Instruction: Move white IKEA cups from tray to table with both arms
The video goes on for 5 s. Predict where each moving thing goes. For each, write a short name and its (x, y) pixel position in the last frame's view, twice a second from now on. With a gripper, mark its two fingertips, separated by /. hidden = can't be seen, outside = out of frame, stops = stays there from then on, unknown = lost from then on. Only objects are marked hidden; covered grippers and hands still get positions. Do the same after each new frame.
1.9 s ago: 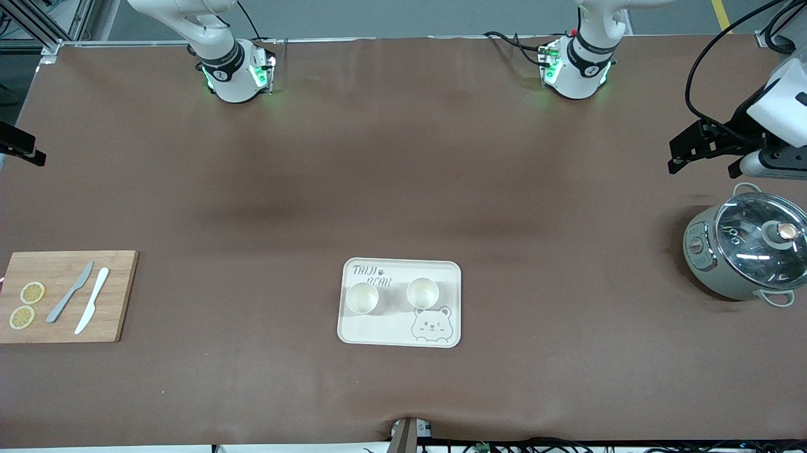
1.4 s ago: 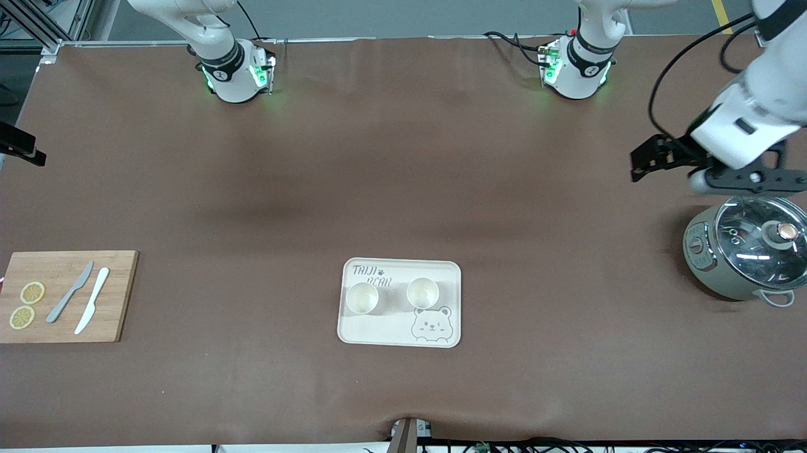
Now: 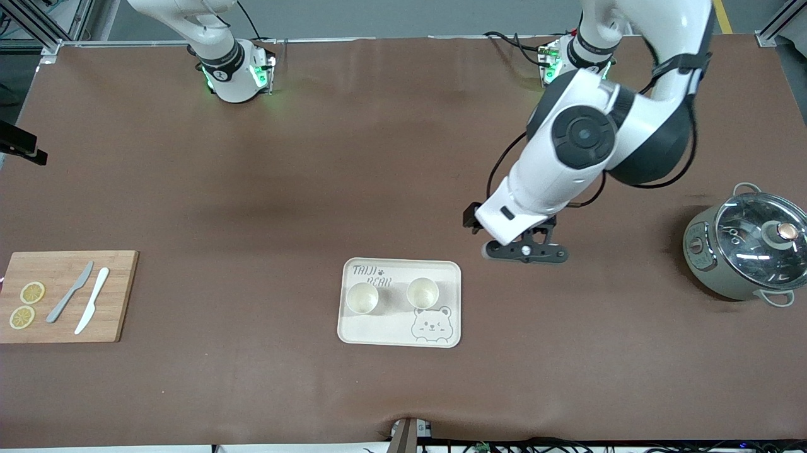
robot's left gripper: (475, 230)/(519, 234) (443, 250)/(484, 253) (436, 270)/(475, 274) (428, 288)/(466, 291) (428, 294)/(465, 297) (426, 298)/(463, 301) (426, 301)/(462, 304) (428, 299)/(463, 302) (428, 295)/(463, 297) (430, 286)/(463, 287) (439, 287)/(452, 288)

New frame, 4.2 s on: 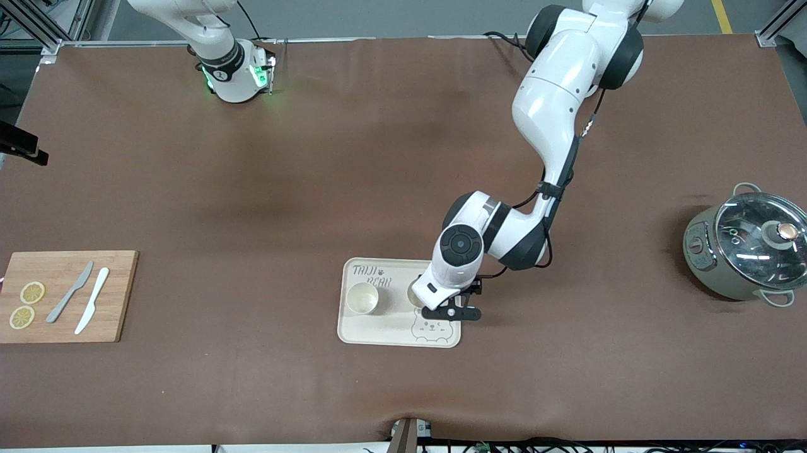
white cup: (422, 293) (422, 293) (423, 292) (423, 291) (424, 290) (430, 285) (462, 284) (503, 282) (541, 278) (580, 274) (598, 265)
robot's left gripper: (429, 291)/(464, 292) (431, 286)/(461, 287) (441, 287)/(446, 287) (443, 287)/(444, 287) (441, 288)/(442, 288) (445, 286)/(447, 286) (478, 283)/(480, 283) (529, 294)/(531, 294) (561, 287)/(562, 287) (596, 279)/(598, 279) (616, 270)/(617, 270)

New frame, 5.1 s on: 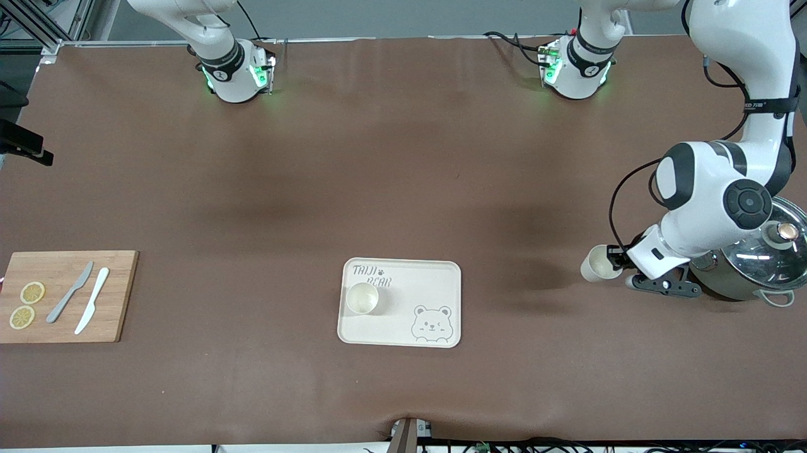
white cup: (600, 263) (594, 253) (599, 249) (602, 246) (605, 244) stops
robot's left gripper: (615, 267)/(617, 267) (608, 257)/(609, 257) (611, 252)/(612, 252) (619, 248)/(620, 249) (621, 246)/(622, 247) (622, 245)/(623, 246) (621, 245)/(622, 245) (619, 245)/(624, 246) (611, 242)/(634, 248) (608, 240)/(641, 248) (616, 245)/(650, 254)

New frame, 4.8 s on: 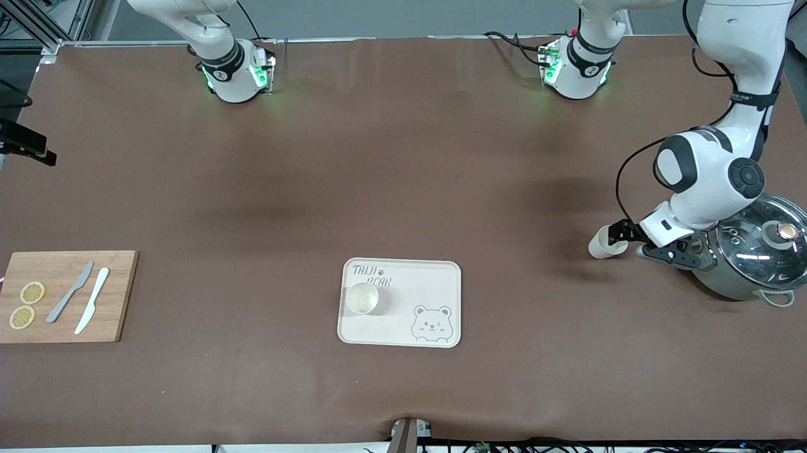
robot's left gripper: (611, 243)/(644, 251) (627, 242)/(663, 251) (681, 224)/(723, 233) (685, 219)/(731, 223) (672, 197)/(721, 198) (674, 180)/(726, 182) (658, 178)/(710, 180) (661, 178)/(714, 180) (676, 165)/(730, 166) (676, 163)/(730, 164) (682, 164)/(736, 167)
robot's right gripper: outside/(54, 161) outside/(54, 161) outside/(54, 161) outside/(53, 162) (30, 169)/(85, 168) (107, 184)/(158, 188) (217, 206)/(264, 216) (270, 241)/(314, 247) (279, 269)/(322, 275) (290, 285)/(332, 290) (299, 301)/(340, 306)

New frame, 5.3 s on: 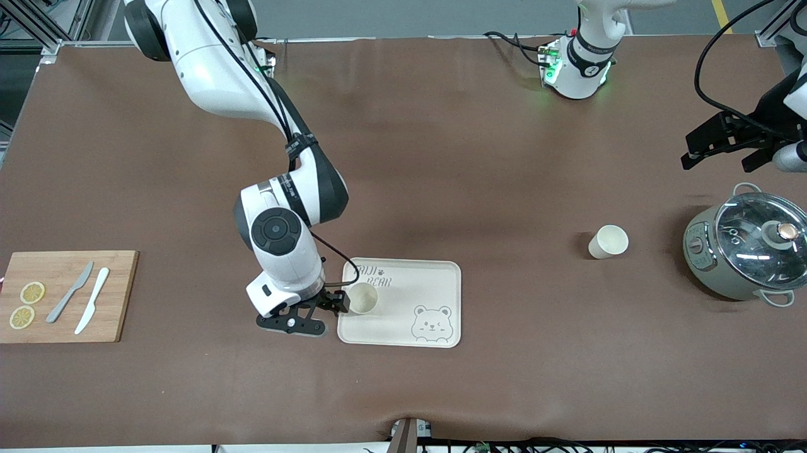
robot's right gripper: (297, 307)/(336, 312) (307, 304)/(345, 307) (317, 298)/(354, 299) (317, 298)/(353, 299) (321, 300)/(357, 301) stops

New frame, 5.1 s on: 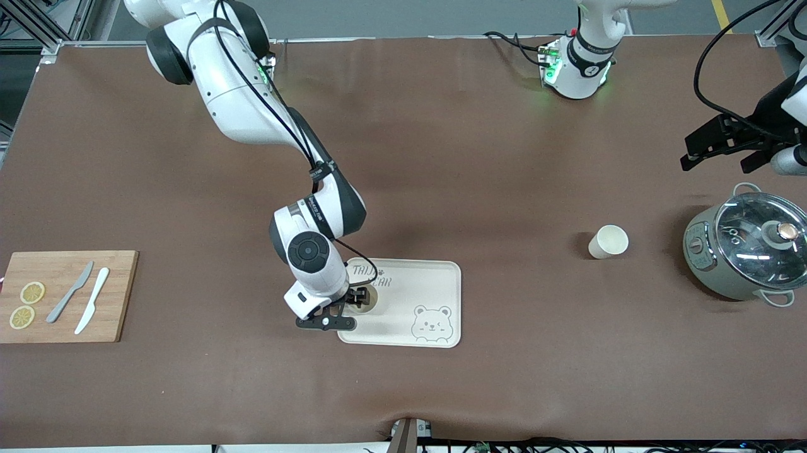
white cup: (362, 298) (362, 299) (359, 301) (358, 301) (358, 301) (351, 296) (342, 289) (318, 283) (239, 283) (177, 281) (137, 277)
robot's right gripper: (325, 303)/(358, 304) (331, 304)/(354, 304) (336, 304)/(351, 304) (340, 304)/(348, 304) (344, 304)/(346, 304) (345, 302)/(346, 302) (342, 286)/(343, 286) (308, 285)/(310, 285) (230, 281)/(232, 281) (161, 284)/(163, 284) (124, 279)/(126, 278)

